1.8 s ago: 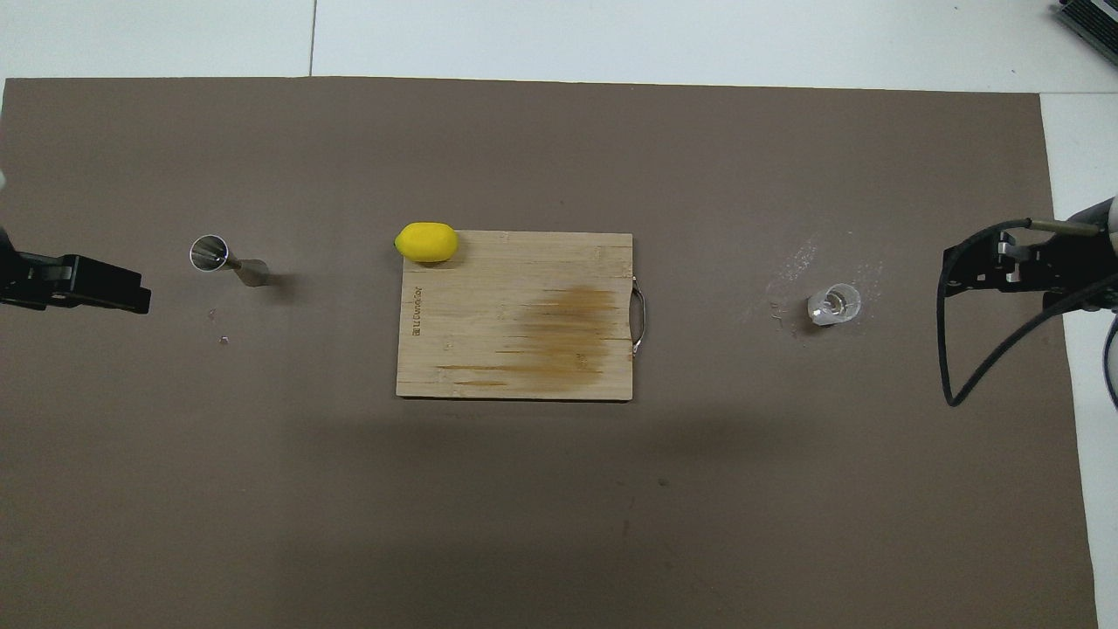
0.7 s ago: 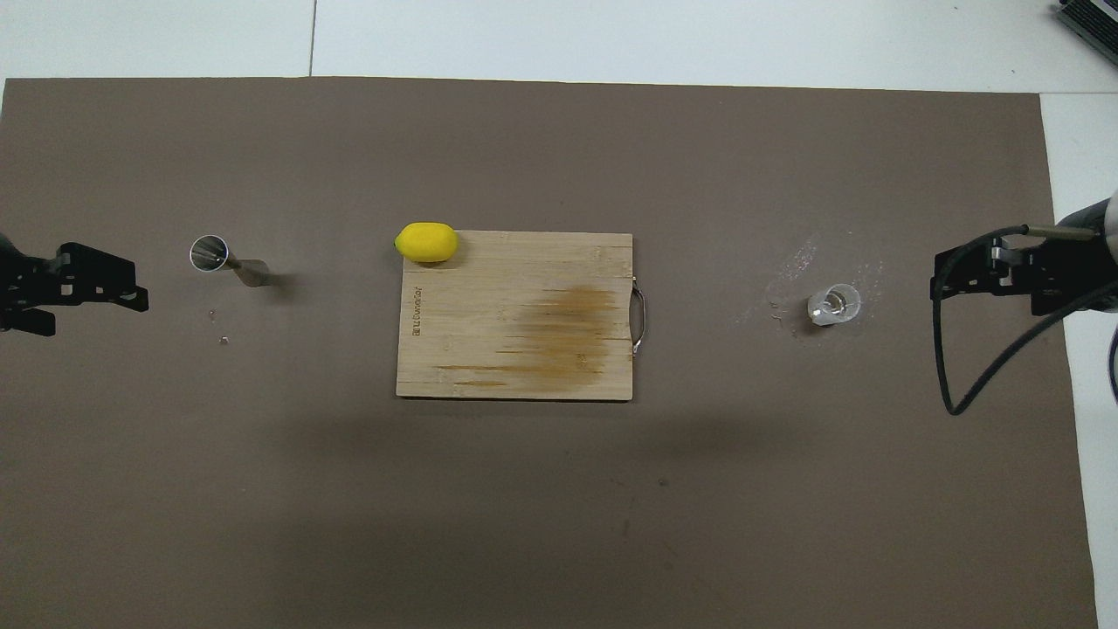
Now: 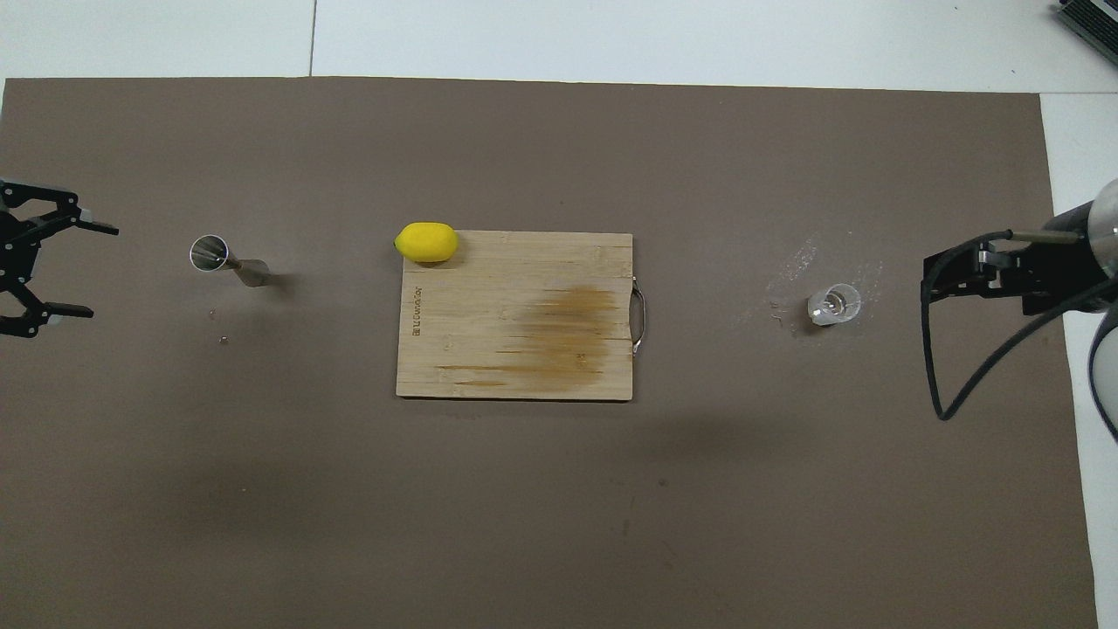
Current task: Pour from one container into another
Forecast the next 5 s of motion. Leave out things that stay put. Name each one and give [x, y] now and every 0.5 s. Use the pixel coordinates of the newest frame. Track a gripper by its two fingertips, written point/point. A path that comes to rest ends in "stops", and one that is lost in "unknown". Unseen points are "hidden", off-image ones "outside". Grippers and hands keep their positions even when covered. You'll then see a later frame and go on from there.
robot's left gripper: [110, 231]/[90, 307] [111, 245]/[145, 313] [122, 264]/[170, 311] [164, 247]/[215, 285] [167, 241]/[220, 274] [180, 232]/[232, 263] [178, 231]/[227, 260] [187, 223]/[237, 251] stops

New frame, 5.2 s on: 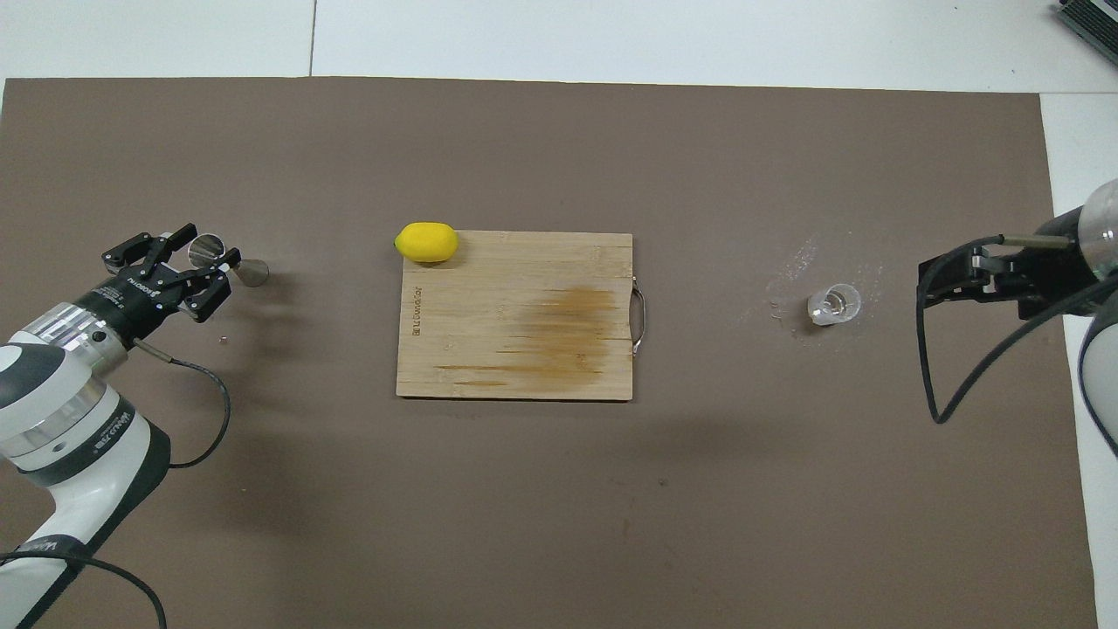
metal jigger: [227, 260] [226, 260] [225, 260] [225, 260] [226, 260] [227, 260] [250, 243] [350, 237] [449, 231] [522, 250] [560, 259]
robot's left gripper: [191, 227]/[233, 249] [193, 230]/[233, 251] [193, 228]/[231, 249] [194, 229]/[230, 247] [195, 232]/[229, 249] [200, 232]/[231, 248] [225, 210]/[257, 231] [314, 182]/[344, 210] [440, 195]/[464, 230] [530, 213]/[552, 247] [561, 233]/[583, 263]
robot's right gripper: [1021, 307]/[924, 297] [1045, 310]/[951, 286] [1029, 337]/[953, 275] [986, 363]/[944, 278] [946, 349]/[927, 272] [920, 330]/[906, 276] [903, 338]/[895, 279] [884, 334]/[876, 274] [870, 340]/[861, 281] [864, 328]/[855, 270] [838, 331]/[826, 274]

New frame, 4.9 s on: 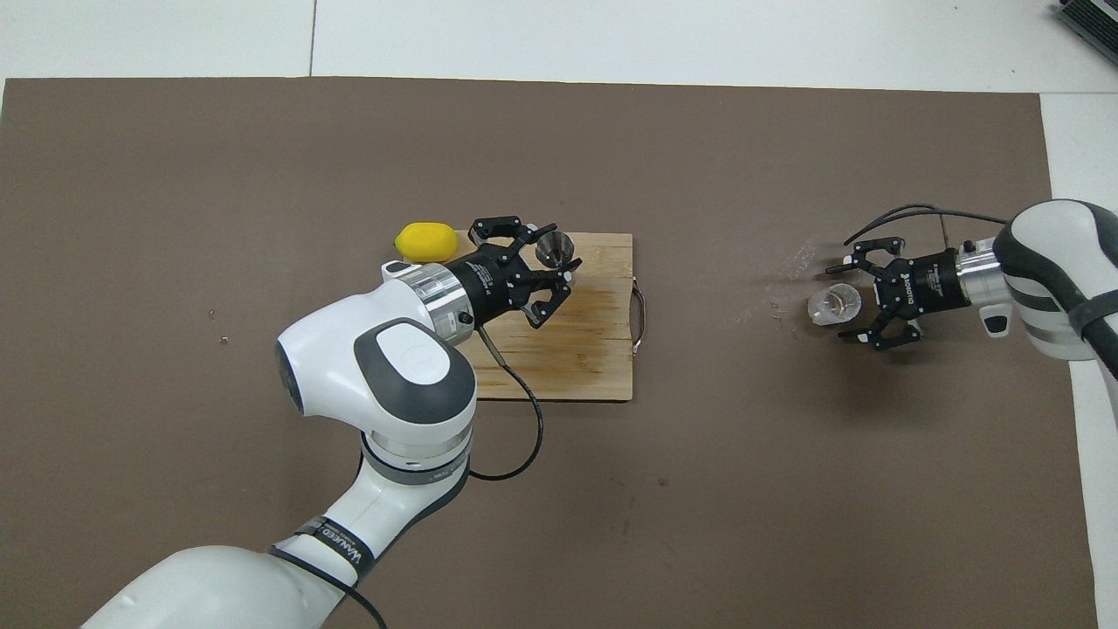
metal jigger: [557, 257] [575, 273] [580, 280] [584, 283] [587, 288] stops
small clear glass: [833, 304] [833, 304] [833, 304] [833, 304] [833, 304] [833, 306] [820, 293] [789, 267] [743, 246] [677, 239] [626, 255]
robot's left gripper: [554, 226]/[577, 256] [572, 244]/[594, 273] [581, 252]/[603, 281] [581, 253]/[603, 282] [586, 256]/[608, 285] [571, 247]/[611, 300] [576, 231]/[618, 287] [569, 197]/[603, 265] [480, 180]/[478, 260] [371, 196]/[336, 261] [283, 205]/[221, 238]
robot's right gripper: [840, 331]/[829, 273] [836, 336]/[824, 279] [836, 337]/[824, 279] [833, 338]/[821, 281] [829, 335]/[819, 284] [823, 325]/[817, 292] [822, 318]/[816, 286] [778, 286]/[774, 252] [737, 270]/[733, 235] [674, 264]/[673, 228] [635, 278]/[632, 242]

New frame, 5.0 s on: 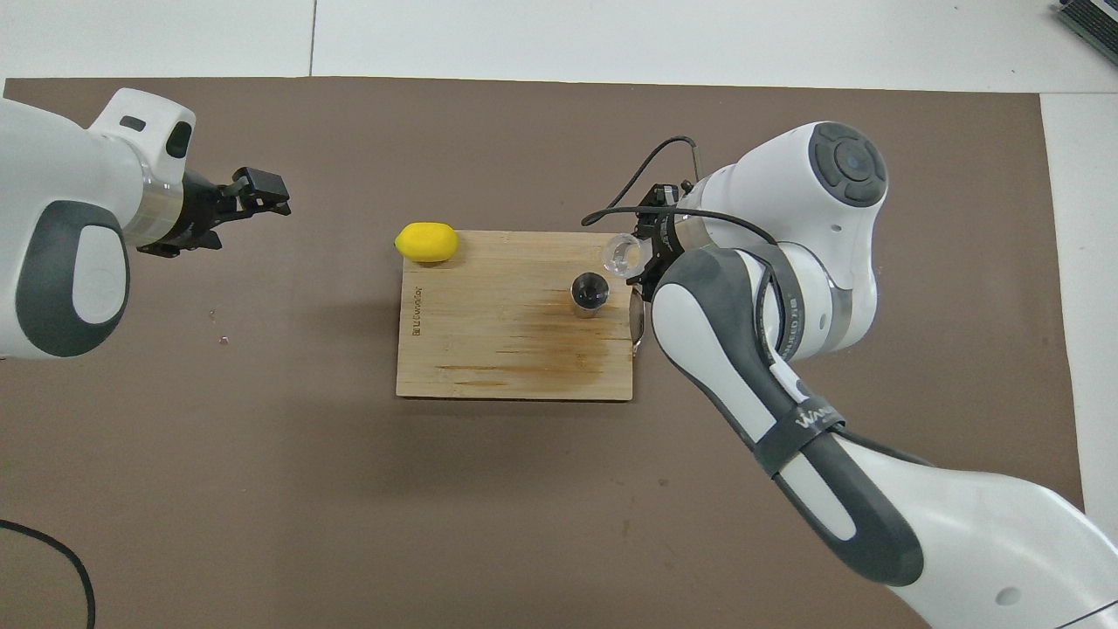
small clear glass: [625, 255] [625, 264] [618, 273] [614, 278] [614, 280] [615, 281] hidden hidden hidden [613, 281] [617, 275]
robot's left gripper: [283, 205]/[220, 237] [225, 216]/[147, 222] [182, 282]/[90, 281] [167, 292]/[72, 291] [152, 306]/[55, 306] [155, 308]/[58, 308] [158, 309]/[61, 308] stops

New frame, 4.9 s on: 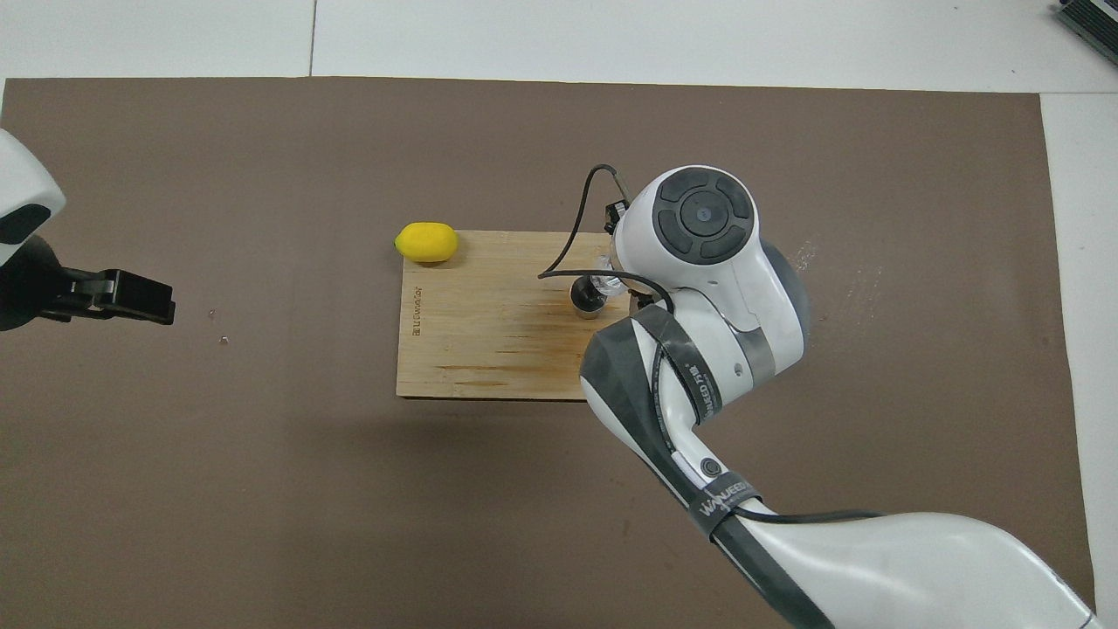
small clear glass: [613, 278] [626, 268] [648, 252] [727, 259] [788, 275] [803, 301] stops
robot's right gripper: [635, 284]/[621, 250] [645, 279]/[633, 244] [656, 267]/[650, 231] [727, 259]/[727, 225] [786, 297]/[784, 264] [792, 320]/[789, 288] [789, 329]/[787, 285] [813, 329]/[809, 268] [875, 321]/[853, 262] [877, 314]/[819, 285] [981, 296]/[897, 273]

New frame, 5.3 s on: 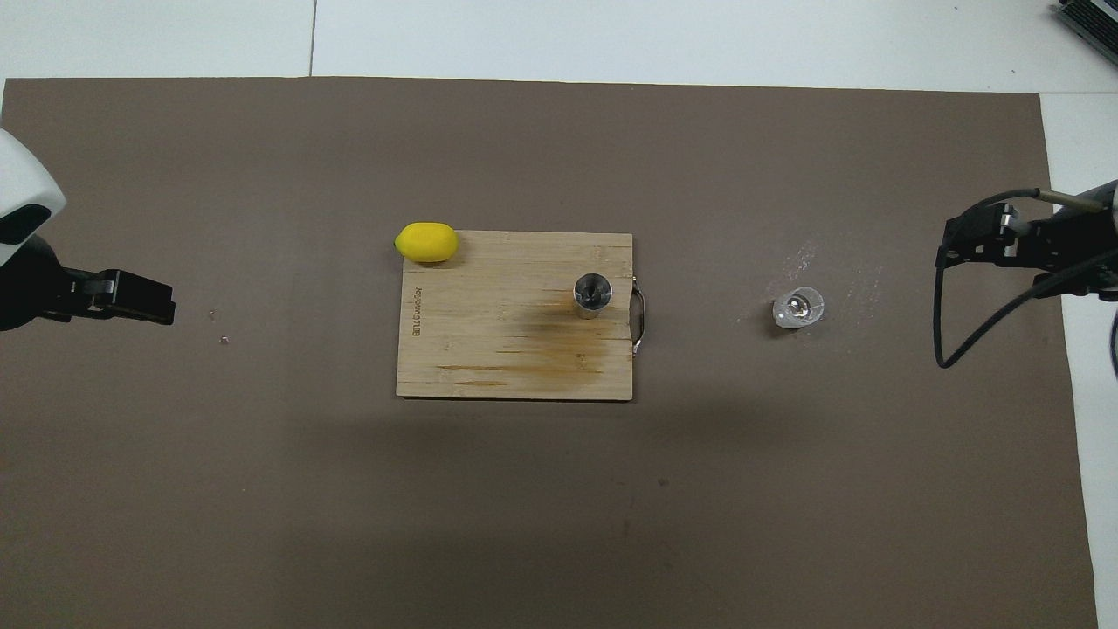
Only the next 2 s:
robot's right gripper: [1039, 285]/[948, 258] [1060, 320]/[965, 291] stops

